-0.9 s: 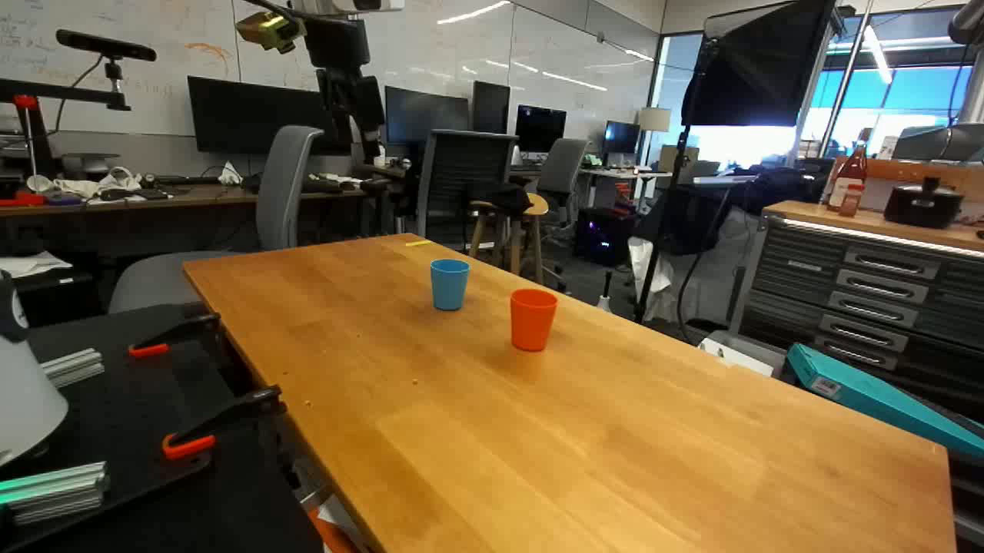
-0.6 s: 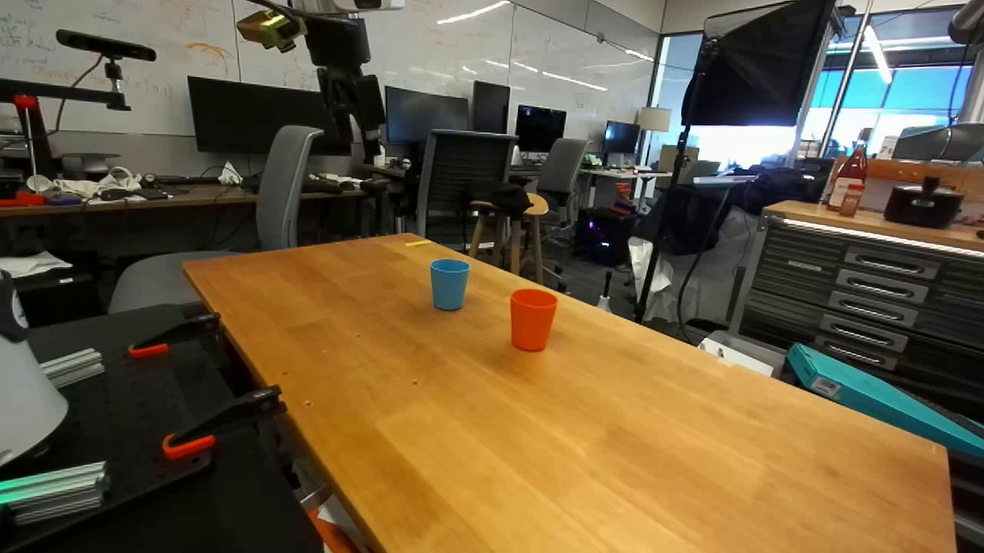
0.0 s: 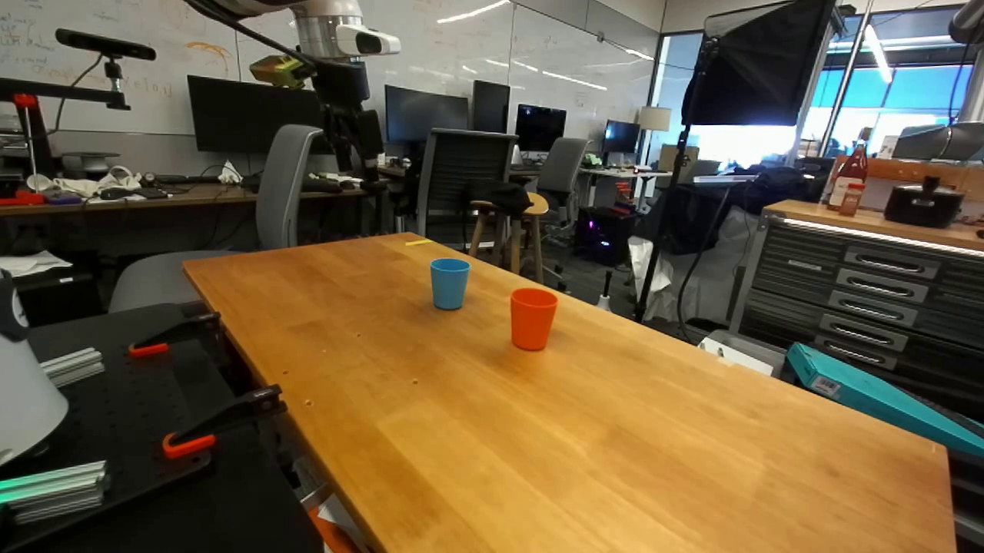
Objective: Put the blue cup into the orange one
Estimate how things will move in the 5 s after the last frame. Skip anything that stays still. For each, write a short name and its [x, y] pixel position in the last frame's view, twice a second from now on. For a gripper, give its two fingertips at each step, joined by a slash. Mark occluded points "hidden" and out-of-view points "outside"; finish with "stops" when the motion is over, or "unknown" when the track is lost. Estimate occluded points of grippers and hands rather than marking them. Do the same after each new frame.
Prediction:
blue plastic cup: [449, 284] [449, 284] [449, 284] [449, 284] [449, 284] [450, 278] [492, 256] [537, 245] [546, 257] [543, 274] [540, 292]
gripper: [372, 182]/[347, 172] [419, 212]/[395, 207] [452, 245]/[429, 241] [449, 268]/[427, 263] [444, 277]/[435, 274] [442, 276]/[441, 276] [490, 252]/[489, 252] [534, 245]/[533, 245] [542, 259]/[541, 259] [536, 269]/[535, 269] [532, 273]/[528, 273]

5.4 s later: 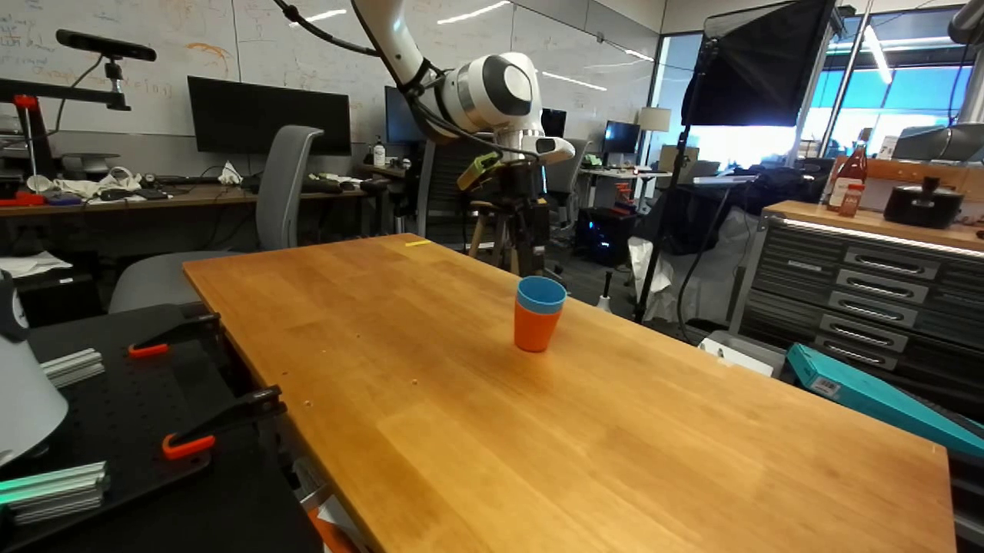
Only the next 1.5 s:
gripper: [539, 270]/[527, 271] [547, 263]/[530, 263] [532, 238]/[512, 230] [527, 206]/[500, 197]

